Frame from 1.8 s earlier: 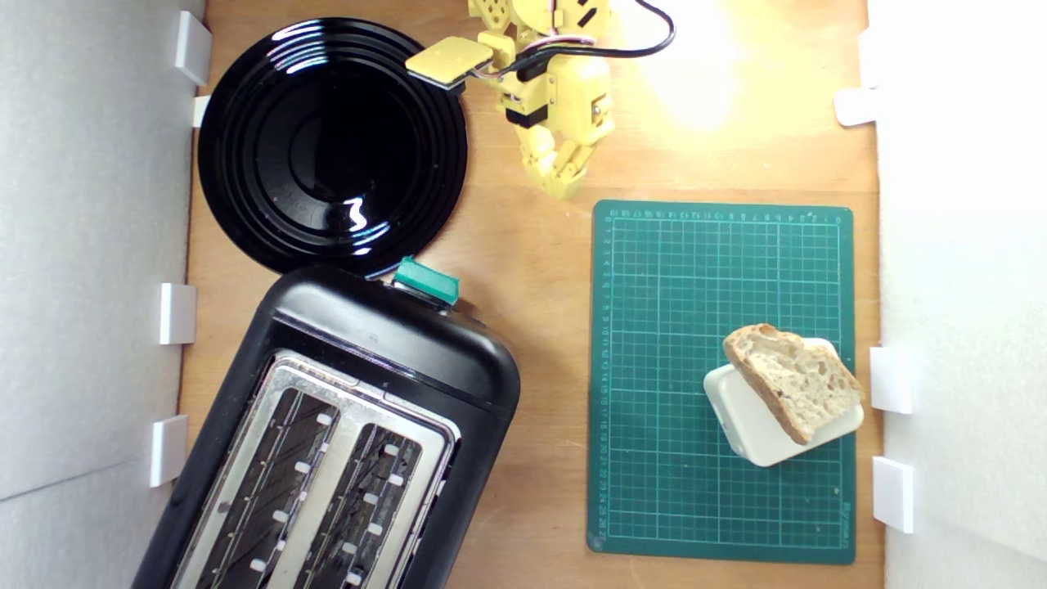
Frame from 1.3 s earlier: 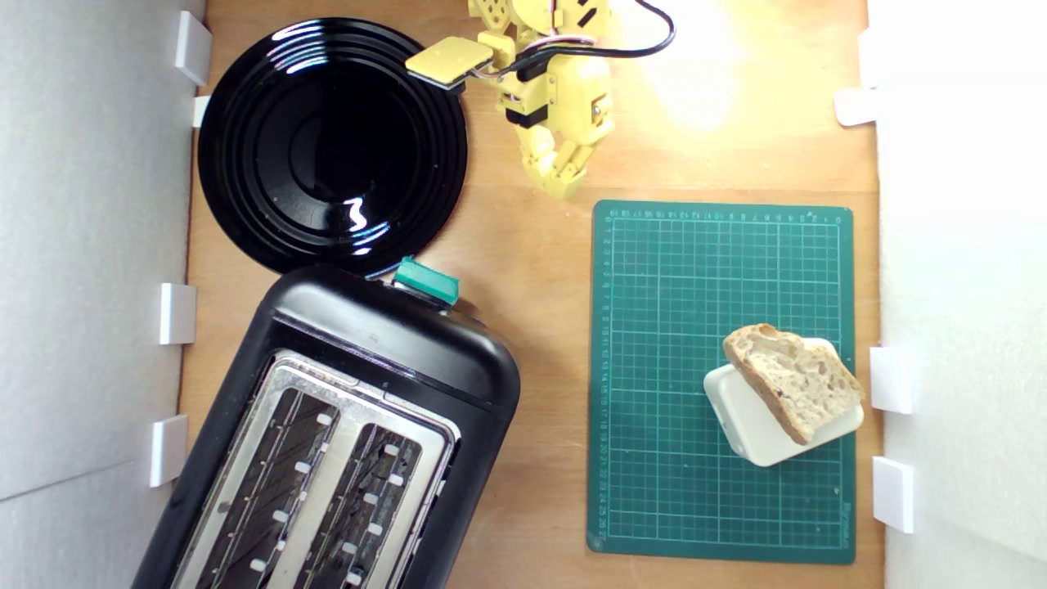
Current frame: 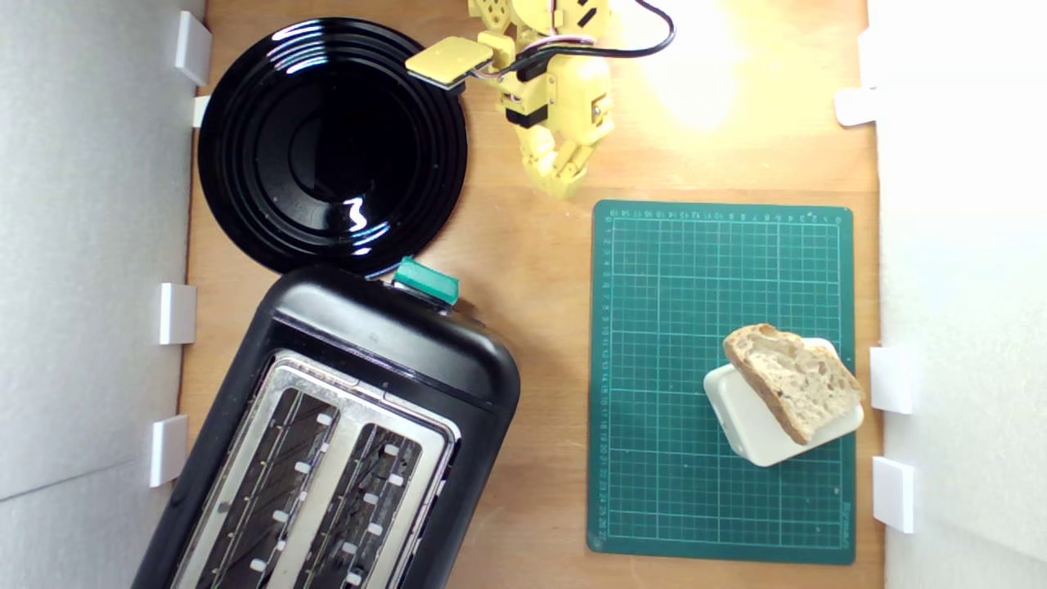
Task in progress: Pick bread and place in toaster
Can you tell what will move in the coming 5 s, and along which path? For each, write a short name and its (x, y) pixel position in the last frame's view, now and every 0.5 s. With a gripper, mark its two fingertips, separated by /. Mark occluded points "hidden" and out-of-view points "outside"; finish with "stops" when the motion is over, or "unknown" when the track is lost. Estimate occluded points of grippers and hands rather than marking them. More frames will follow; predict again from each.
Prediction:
robot's right gripper: (555, 193)/(552, 190) (555, 193)/(552, 190) (555, 193)/(551, 190) (555, 194)/(552, 190) (555, 196)/(552, 193) (579, 250)/(575, 248) (593, 255)/(590, 253) (643, 239)/(639, 239) (672, 275)/(657, 273) (707, 291)/(663, 281) (735, 297)/(691, 291)

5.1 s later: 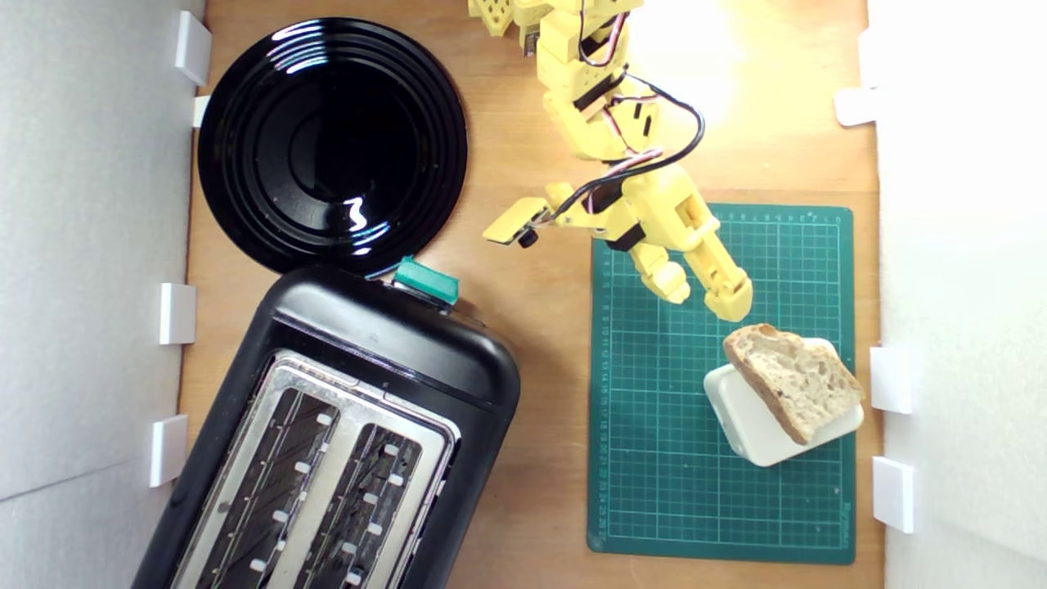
slice of bread: (793, 381) (793, 381) (793, 381) (793, 381) (793, 381) (793, 381) (799, 388) (801, 393) (815, 415) (813, 443) (678, 453)
robot's right gripper: (737, 304)/(694, 299) (762, 317)/(716, 313) (780, 332)/(733, 329) (792, 337)/(744, 336) (798, 344)/(749, 343) (797, 356)/(748, 355) (779, 349)/(752, 348) (772, 348)/(754, 348) (795, 383)/(772, 383) (832, 403)/(793, 413) (716, 424)/(668, 432)

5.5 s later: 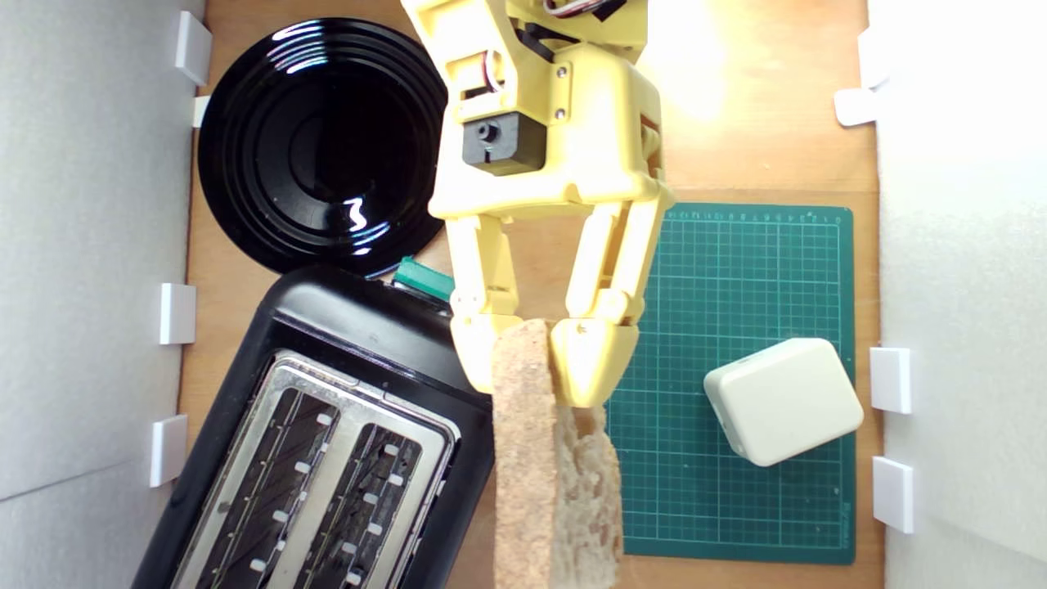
slice of bread: (551, 463) (423, 422) (333, 390) (321, 355) (312, 324) (318, 305) (317, 315) (305, 335) (293, 363) (275, 389) (277, 396)
robot's right gripper: (575, 445)/(529, 436) (478, 402)/(418, 389) (373, 343)/(311, 321) (341, 302)/(272, 274) (326, 295)/(276, 265) (343, 263)/(302, 232) (343, 269)/(304, 238) (328, 291)/(286, 259) (323, 321)/(283, 288) (305, 358)/(265, 326) (302, 371)/(265, 339)

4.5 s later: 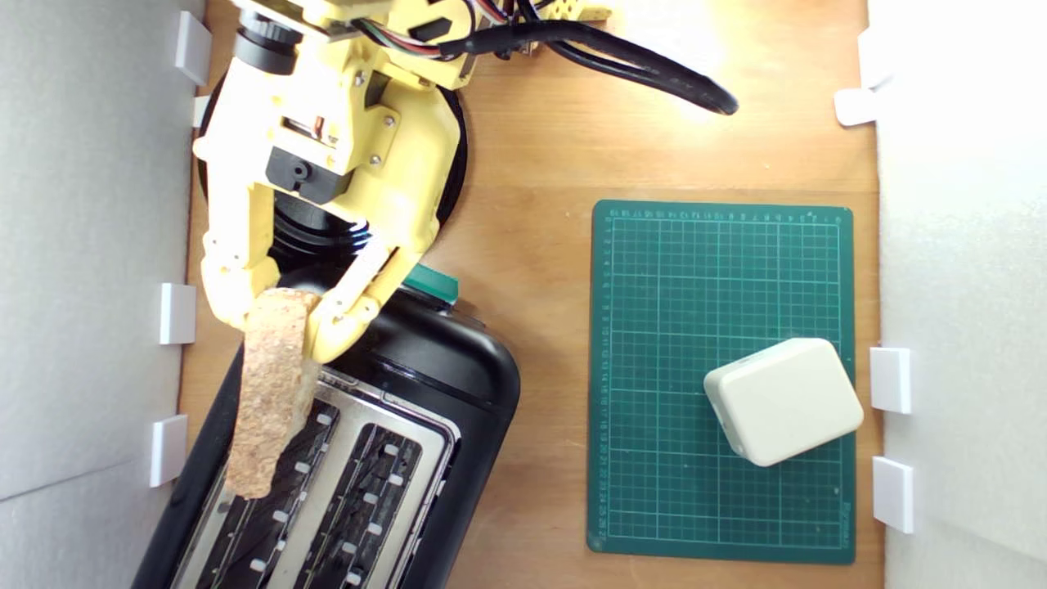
slice of bread: (275, 389) (277, 396) (272, 425) (277, 458) (278, 471) (279, 465) (285, 464) (290, 466) stops
robot's right gripper: (305, 358)/(265, 326) (302, 371)/(265, 339) (296, 403)/(259, 371) (307, 430)/(273, 400) (328, 443)/(298, 416) (341, 464)/(281, 410) (353, 471)/(277, 415) (302, 393)/(189, 323) (399, 220)/(290, 188) (506, 197)/(455, 188) (557, 202)/(527, 189)

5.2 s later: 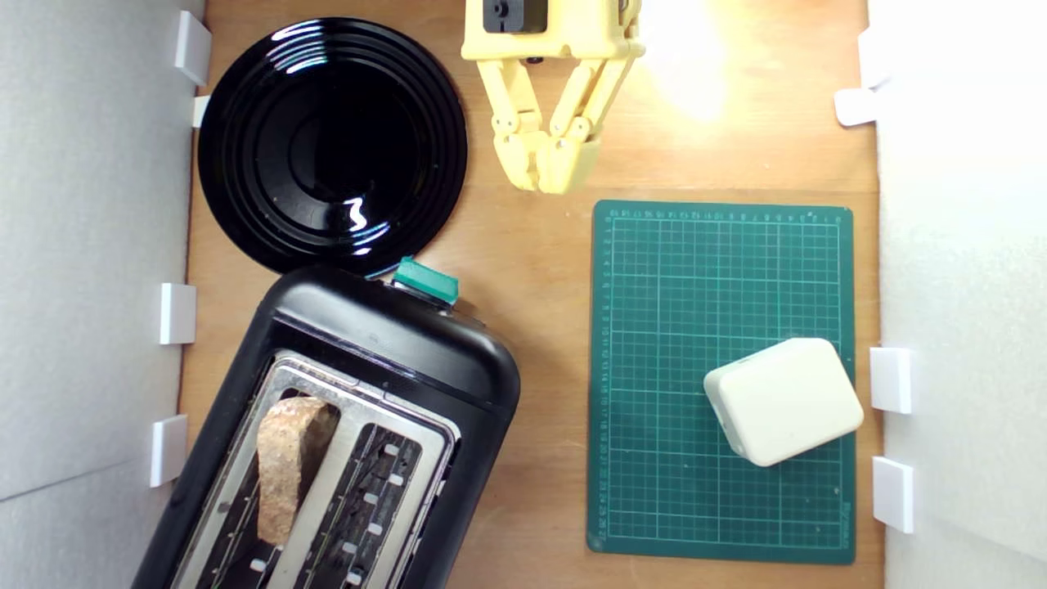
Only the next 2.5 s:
robot's right gripper: (554, 201)/(536, 193) (568, 189)/(560, 186) (572, 196)/(564, 194) (570, 186)/(567, 184) stops

